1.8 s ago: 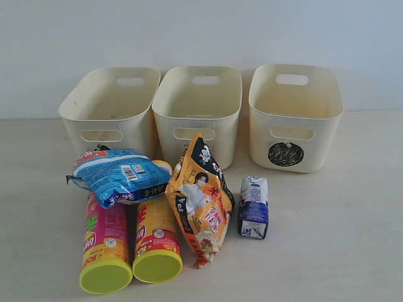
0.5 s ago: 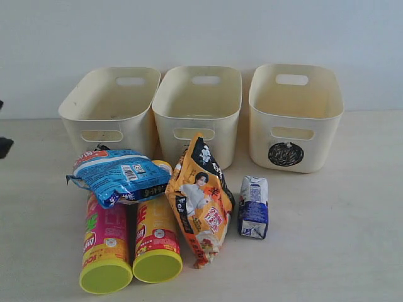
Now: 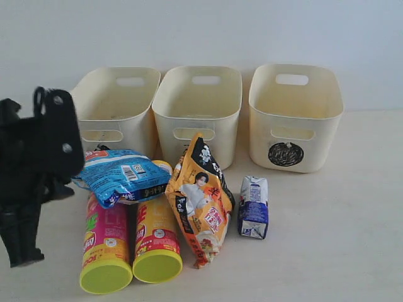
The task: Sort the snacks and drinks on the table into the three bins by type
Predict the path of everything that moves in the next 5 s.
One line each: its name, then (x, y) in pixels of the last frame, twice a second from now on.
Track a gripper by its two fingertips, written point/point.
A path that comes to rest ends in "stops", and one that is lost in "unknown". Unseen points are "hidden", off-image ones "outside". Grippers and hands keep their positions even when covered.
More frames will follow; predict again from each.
blue snack bag: (118, 177) (118, 177) (118, 177) (118, 177) (117, 176) (113, 173) (105, 155) (102, 128) (194, 80) (268, 51) (304, 46)
pink chip can: (106, 233) (106, 233) (106, 233) (106, 233) (105, 233) (89, 239) (65, 247) (65, 245) (71, 242) stops
robot's left gripper: (59, 183)/(61, 189) (101, 178)/(104, 253) (110, 162)/(121, 219) (122, 164)/(127, 219) (130, 153)/(137, 202) (120, 164)/(124, 205) (118, 146)/(123, 163) (93, 118)/(103, 136) (189, 64)/(203, 77) (273, 42)/(288, 51) (307, 33)/(322, 38)

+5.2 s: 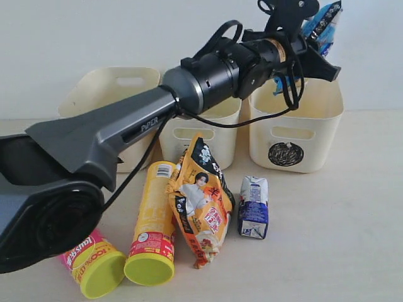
blue snack bag: (307, 49) (300, 119) stops
robot's left gripper: (303, 44)/(317, 49) (283, 50)/(323, 65) (279, 43)/(286, 46) (275, 63)/(277, 65) (280, 72)/(283, 73) (198, 140)/(200, 142) (142, 158)/(183, 183) (167, 181)/(217, 209) (182, 188)/(229, 213) (189, 193)/(229, 215) (199, 198)/(220, 209)

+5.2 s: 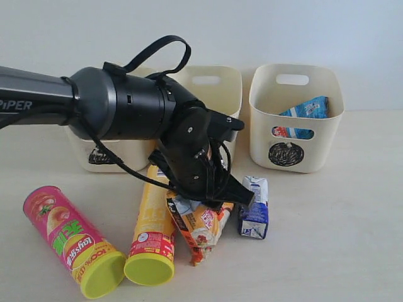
orange snack bag: (200, 200) (215, 155) (251, 87) (285, 47) (286, 55) (276, 101) stops
robot's left gripper: (199, 195)/(220, 205) (210, 158)/(234, 165) (252, 69)/(278, 72) (283, 21)/(305, 29) (279, 41)/(297, 49) (269, 37)/(304, 51) (271, 40)/(274, 41) (273, 41)/(276, 42) (230, 107)/(232, 109) (99, 154)/(102, 156) (30, 187)/(64, 187)

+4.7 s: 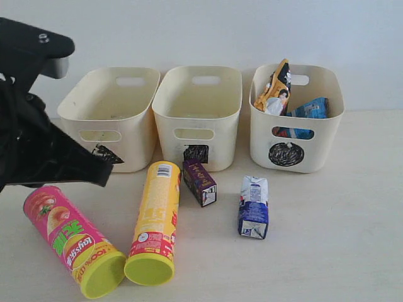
pink chip can: (73, 241) (73, 241) (73, 241) (73, 241) (70, 243) (65, 247) (73, 245) (75, 243) (67, 238) (58, 233) (57, 233)
yellow chip can: (156, 223) (156, 223) (156, 223) (156, 223) (150, 223) (143, 223) (136, 223) (133, 223) (129, 223) (121, 223) (118, 223)
robot's left gripper: (58, 166)/(61, 167) (8, 205)/(82, 199) (24, 234)/(95, 220) (24, 242)/(91, 225) (32, 253)/(94, 234) (42, 253)/(87, 244) (56, 246)/(99, 242) (60, 242)/(103, 239) (49, 228)/(93, 230) (45, 225)/(89, 231) (45, 225)/(89, 231)

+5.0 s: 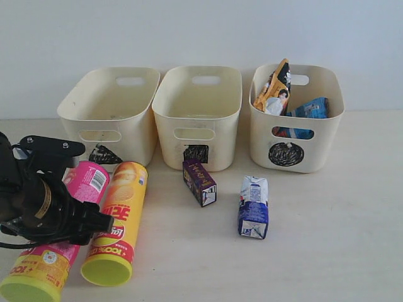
pink chip can: (57, 233) (55, 233) (49, 226) (41, 224) (33, 225) (61, 60) (96, 53) (105, 101) (125, 123) stops
yellow chip can: (118, 223) (117, 223) (109, 224) (102, 224) (94, 225) (101, 224) (110, 223) (103, 224) stops
robot's left gripper: (45, 225)/(89, 231) (45, 225)/(88, 232) (34, 216)/(79, 224) (32, 213)/(78, 220) (14, 211)/(58, 224) (44, 57)/(90, 67) (81, 48)/(114, 53) (84, 69)/(121, 76) (63, 57)/(92, 66) (58, 91)/(60, 91) (59, 139)/(63, 140)

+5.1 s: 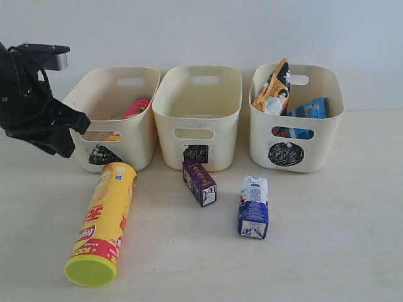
yellow chip can: (105, 224) (105, 224) (105, 224) (105, 225) (106, 225) (96, 152) (86, 78) (96, 39) (101, 61) (103, 79) (109, 114)
robot's left gripper: (56, 151)/(71, 153) (74, 181)/(120, 181) (79, 178)/(131, 186) (87, 208)/(137, 215) (94, 221)/(130, 227) (81, 195)/(119, 204) (79, 86)/(120, 94) (83, 34)/(119, 39) (92, 67)/(122, 72) (87, 75)/(122, 81) (78, 74)/(106, 79)

